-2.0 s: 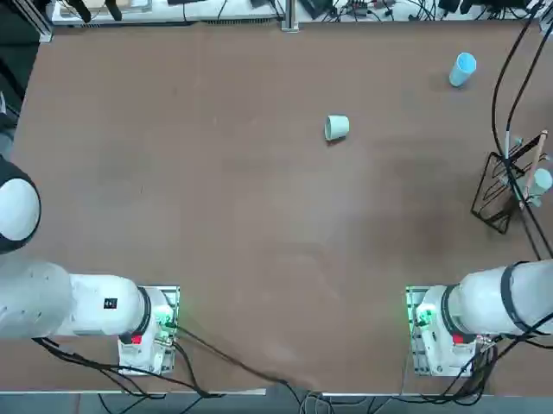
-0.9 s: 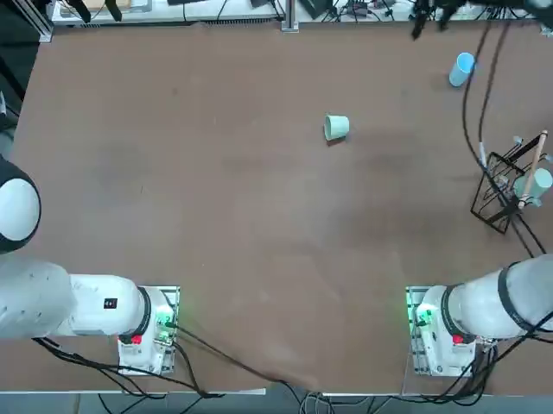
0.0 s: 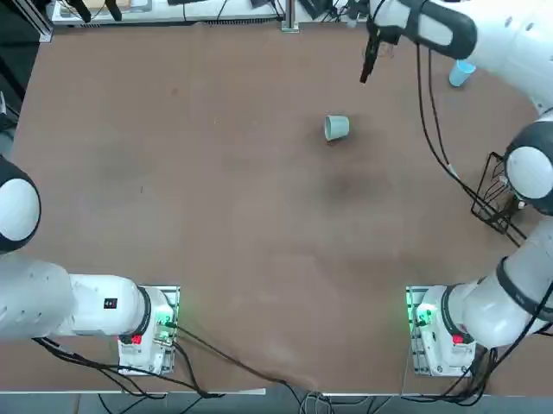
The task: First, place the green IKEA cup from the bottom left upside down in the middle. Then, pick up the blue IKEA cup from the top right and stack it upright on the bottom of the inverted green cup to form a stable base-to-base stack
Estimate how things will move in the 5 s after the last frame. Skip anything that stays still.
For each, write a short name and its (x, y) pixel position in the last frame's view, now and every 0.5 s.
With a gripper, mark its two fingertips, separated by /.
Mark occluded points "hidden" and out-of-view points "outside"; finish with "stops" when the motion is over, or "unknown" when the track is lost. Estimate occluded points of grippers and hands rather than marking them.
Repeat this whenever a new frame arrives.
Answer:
pale green cup: (337, 128) (337, 128) (337, 128) (337, 128) (337, 128) (337, 128) (337, 128) (337, 127) (343, 120) (367, 103) (388, 100)
right gripper: (363, 82)/(370, 59) (353, 102)/(351, 78) (351, 116)/(346, 94) (349, 125)/(343, 105) (348, 131)/(342, 111) (347, 137)/(341, 116) (345, 140)/(340, 119) (345, 139)/(340, 119) (351, 131)/(346, 112) (376, 113)/(370, 94) (394, 111)/(391, 92)

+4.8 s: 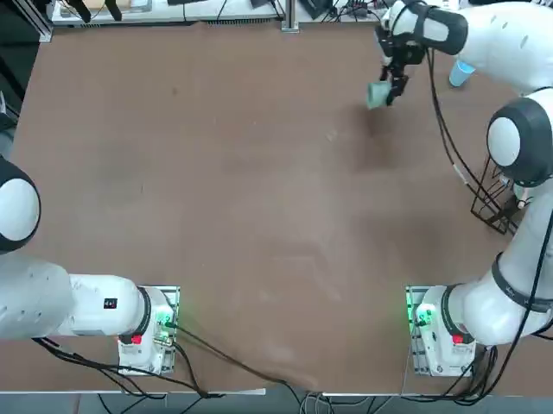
pale green cup: (379, 94) (397, 107) (414, 119) (427, 133) (423, 146) (419, 148) (417, 149) stops
right gripper: (388, 104)/(382, 85) (401, 118)/(401, 99) (414, 132)/(420, 113) (423, 146)/(433, 127) (419, 158)/(429, 139) (416, 159)/(429, 138) (419, 151)/(433, 128) (424, 136)/(440, 112) (440, 94)/(459, 71) (454, 72)/(474, 55) (460, 63)/(477, 50)

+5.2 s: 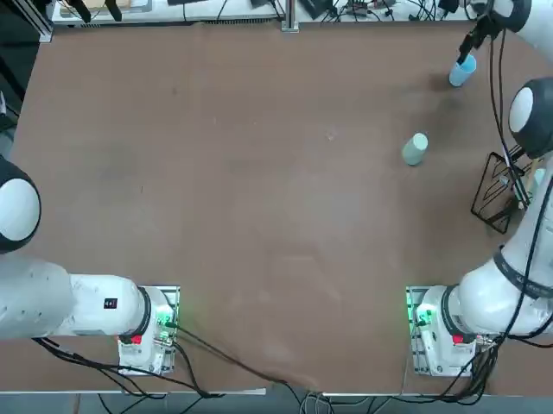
light blue cup: (462, 69) (462, 69) (462, 69) (463, 64) (466, 55) (463, 58) (455, 74) (447, 92) (438, 110) (432, 122) (429, 129)
right gripper: (460, 65)/(472, 53) (453, 73)/(467, 63) (453, 79)/(466, 68) (455, 76)/(467, 65) (458, 65)/(469, 54) (454, 65)/(468, 56) (443, 79)/(461, 72) (435, 96)/(454, 90) (426, 113)/(447, 109) (421, 124)/(442, 121) (418, 130)/(439, 128)

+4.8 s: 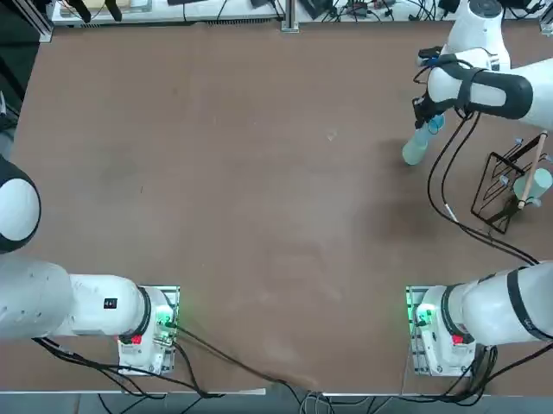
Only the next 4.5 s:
right gripper: (418, 129)/(440, 126) (417, 132)/(439, 129) (416, 133)/(439, 130) (416, 134)/(440, 130) (415, 135)/(442, 130) (417, 120)/(443, 116) (419, 106)/(444, 103) (426, 77)/(453, 74) (437, 45)/(466, 42) (445, 28)/(473, 28)

